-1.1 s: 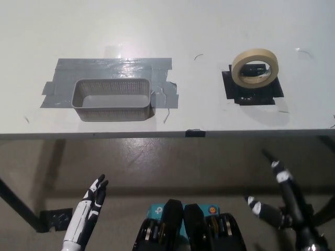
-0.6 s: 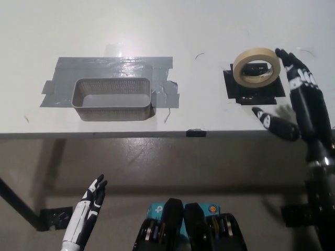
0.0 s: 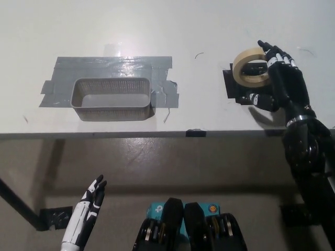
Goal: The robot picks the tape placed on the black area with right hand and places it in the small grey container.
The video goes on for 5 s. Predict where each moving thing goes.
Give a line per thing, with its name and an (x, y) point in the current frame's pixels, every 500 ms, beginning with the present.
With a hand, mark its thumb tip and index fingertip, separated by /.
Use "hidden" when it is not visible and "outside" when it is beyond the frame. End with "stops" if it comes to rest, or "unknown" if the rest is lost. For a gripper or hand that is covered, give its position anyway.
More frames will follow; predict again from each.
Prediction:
beige masking tape roll: (256, 67) (256, 67) (256, 67) (256, 67) (257, 65) (261, 63) (255, 56) (201, 29) (138, 51) (126, 79) (125, 88)
left robot hand: (106, 181)/(102, 176) (106, 181)/(102, 176) (106, 181)/(102, 175) (106, 180)/(102, 174) (106, 179)/(102, 173) (106, 180)/(103, 171) (102, 187)/(102, 167) (102, 189)/(102, 170) (107, 194)/(107, 174) (116, 197)/(117, 176) (120, 194)/(120, 172)
right robot hand: (237, 99)/(259, 42) (242, 78)/(257, 22) (243, 71)/(255, 15) (247, 66)/(253, 14) (259, 55)/(258, 17) (267, 54)/(263, 29) (257, 43)/(251, 40) (202, 18)/(195, 6) (137, 38)/(122, 25) (123, 68)/(112, 58) (124, 82)/(111, 60)

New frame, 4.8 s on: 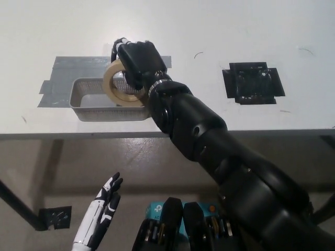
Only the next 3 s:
beige masking tape roll: (127, 83) (122, 96) (120, 97) (121, 97) (116, 97) (108, 97) (108, 97)
left robot hand: (118, 195)/(119, 173) (122, 191)/(122, 170) (125, 193)/(122, 170) (128, 193)/(122, 170) (120, 192)/(121, 171) (117, 197)/(117, 179) (113, 202)/(113, 184)
right robot hand: (124, 72)/(113, 63) (125, 98)/(109, 56) (130, 101)/(113, 66) (164, 96)/(143, 58) (196, 111)/(172, 53) (244, 219)/(239, 154) (240, 224)/(250, 171)

